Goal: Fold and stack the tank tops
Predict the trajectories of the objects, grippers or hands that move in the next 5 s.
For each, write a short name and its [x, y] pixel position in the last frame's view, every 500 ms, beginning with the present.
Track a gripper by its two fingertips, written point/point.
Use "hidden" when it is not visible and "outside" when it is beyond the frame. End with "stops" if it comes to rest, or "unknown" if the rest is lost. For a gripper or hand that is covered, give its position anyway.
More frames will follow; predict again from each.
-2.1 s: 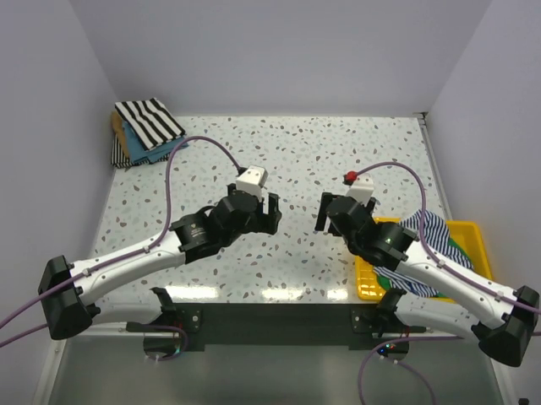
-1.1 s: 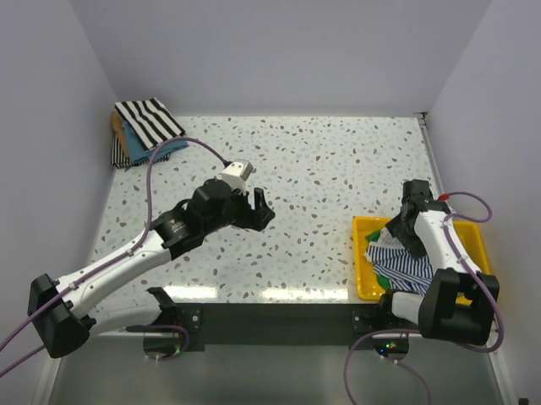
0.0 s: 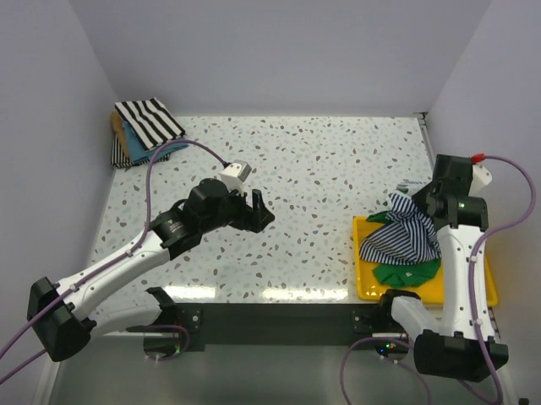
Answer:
blue and white striped tank top: [404, 234] [400, 243] [397, 249] [400, 238] [391, 181] [305, 161] [270, 188] [269, 196] [270, 193] [274, 189] [284, 186]
robot's left gripper: [252, 209]/[273, 216] [253, 209]/[273, 217] [253, 210]/[274, 217] [249, 206]/[270, 213] [221, 166]/[247, 169] [204, 158]/[231, 158] [201, 160]/[231, 159] [234, 234]/[252, 237] [253, 250]/[272, 257] [264, 244]/[274, 248] [258, 245]/[271, 249]
robot's right gripper: [422, 202]/[422, 202] [405, 221]/[418, 232] [390, 238]/[404, 251] [418, 189]/[418, 189] [421, 93]/[421, 93] [289, 86]/[289, 86] [275, 97]/[275, 97] [281, 124]/[281, 124] [284, 126]/[284, 126] [294, 125]/[294, 125] [299, 129]/[299, 129]

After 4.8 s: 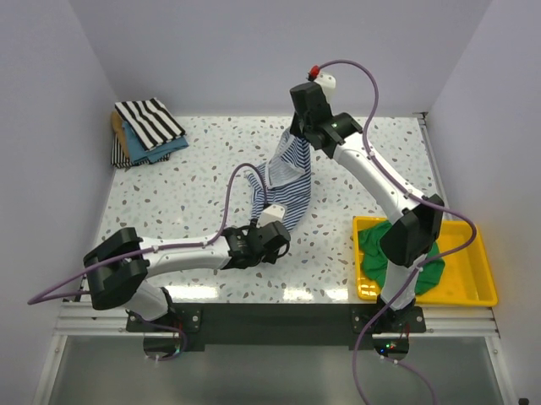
blue and white striped tank top: [283, 185] [285, 187] [300, 179] [278, 192] [275, 196] stops
robot's left gripper: [260, 244]/[273, 249] [258, 246]/[268, 250] [272, 224]/[272, 224] [213, 220]/[213, 220] [210, 224]/[210, 224] [210, 232]/[216, 230] [208, 239]/[216, 238] [209, 246]/[219, 245] [212, 246]/[220, 246] [213, 247]/[217, 247] [223, 235]/[223, 235]
robot's right gripper: [299, 124]/[299, 124] [300, 130]/[300, 130] [328, 111]/[328, 111] [280, 104]/[298, 106] [314, 163]/[338, 165] [323, 219]/[341, 220] [318, 214]/[336, 216] [318, 217]/[336, 219] stops

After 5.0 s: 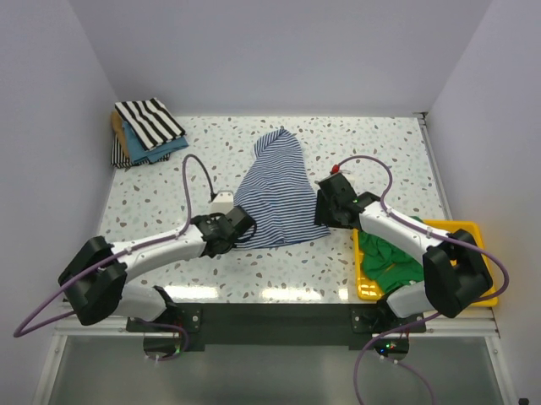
blue and white striped tank top: [276, 197] [275, 193] [265, 198] [262, 201] [262, 201] [274, 185] [261, 172] [254, 94] [258, 146] [256, 181] [256, 183]
robot's left gripper: [220, 239]/[220, 239] [238, 203]/[238, 203] [220, 191]/[220, 191] [223, 194]/[223, 194] [224, 195]/[224, 195] [212, 177]/[212, 177] [205, 157]/[205, 157] [165, 39]/[165, 39] [186, 153]/[186, 153] [194, 229]/[198, 224] [196, 244]/[200, 241]
robot's right gripper: [319, 221]/[337, 223] [319, 221]/[337, 223] [314, 233]/[332, 235] [294, 245]/[310, 246] [289, 248]/[289, 249] [344, 194]/[344, 194] [352, 167]/[352, 167] [339, 30]/[339, 30] [329, 154]/[329, 154] [328, 226]/[342, 229] [318, 237]/[329, 239]

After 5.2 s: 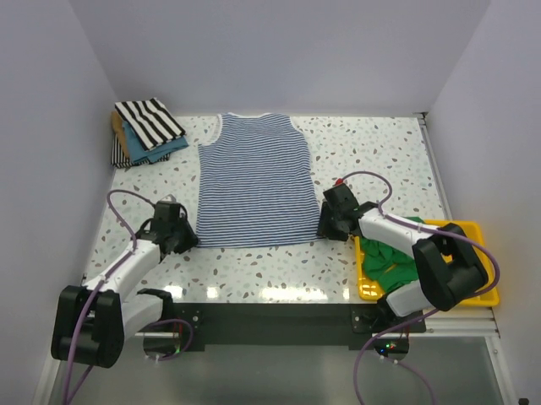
blue and white striped tank top: [256, 183] [257, 183] [262, 181] [270, 172] [279, 161] [263, 169] [256, 95] [272, 162] [275, 190] stops
robot's left gripper: [194, 244]/[199, 241] [191, 245]/[197, 242] [199, 241]/[199, 241] [194, 175]/[194, 175] [154, 107]/[154, 107] [195, 74]/[195, 74] [169, 27]/[169, 27] [196, 169]/[196, 169] [208, 240]/[208, 240] [203, 242]/[210, 237] [182, 182]/[191, 176]
robot's right gripper: [318, 234]/[329, 237] [320, 232]/[325, 233] [328, 235]/[328, 235] [345, 175]/[345, 175] [416, 86]/[416, 86] [329, 66]/[329, 66] [349, 40]/[349, 40] [337, 196]/[337, 196] [343, 239]/[344, 239] [329, 235]/[336, 236] [236, 243]/[241, 242]

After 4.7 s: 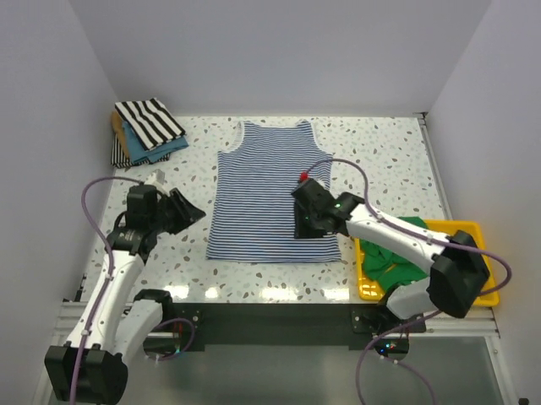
blue and white striped tank top: [275, 194] [275, 194] [275, 194] [275, 197] [278, 202] [282, 208] [270, 213] [254, 214] [256, 213] [260, 214] [262, 214]
robot's left gripper: [196, 219]/[204, 214] [170, 149]/[179, 143] [171, 145]/[180, 139] [179, 157]/[187, 151] [207, 197]/[215, 191] [210, 186]/[217, 181] [205, 184]/[205, 184] [185, 170]/[185, 170] [203, 158]/[203, 158] [228, 167]/[228, 167] [232, 169]/[235, 168]
robot's right gripper: [294, 236]/[301, 236] [211, 253]/[216, 252] [204, 251]/[209, 250] [216, 260]/[216, 260] [251, 281]/[251, 281] [250, 283]/[250, 283] [235, 286]/[235, 286] [205, 285]/[205, 285] [228, 272]/[228, 272] [252, 281]/[252, 281] [256, 282]/[260, 281]

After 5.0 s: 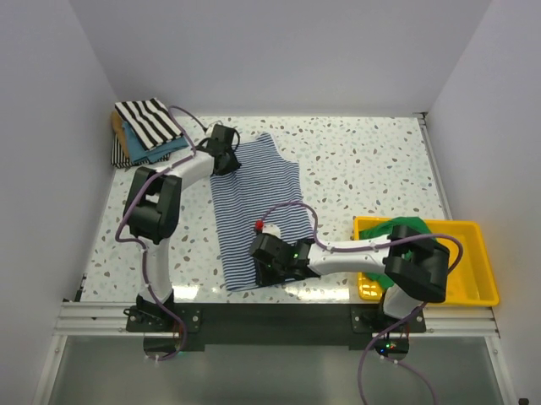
blue and white striped tank top: [262, 214] [262, 214] [262, 214] [262, 214] [262, 214] [256, 205] [250, 200] stops
robot's left gripper: [231, 169]/[236, 167] [242, 161]/[253, 157] [276, 188]/[284, 187] [277, 228]/[284, 229] [257, 245]/[264, 245] [242, 235]/[249, 236] [237, 222]/[248, 224] [268, 231]/[280, 233] [281, 250]/[293, 254] [294, 256]/[304, 261] [295, 261]/[295, 261]
robot's right gripper: [256, 282]/[262, 281] [290, 237]/[301, 237] [312, 192]/[320, 194] [296, 169]/[303, 171] [305, 173]/[305, 173] [315, 200]/[315, 200] [298, 219]/[299, 219] [295, 169]/[300, 171] [294, 162]/[299, 164] [295, 161]/[296, 161] [296, 160]/[296, 160]

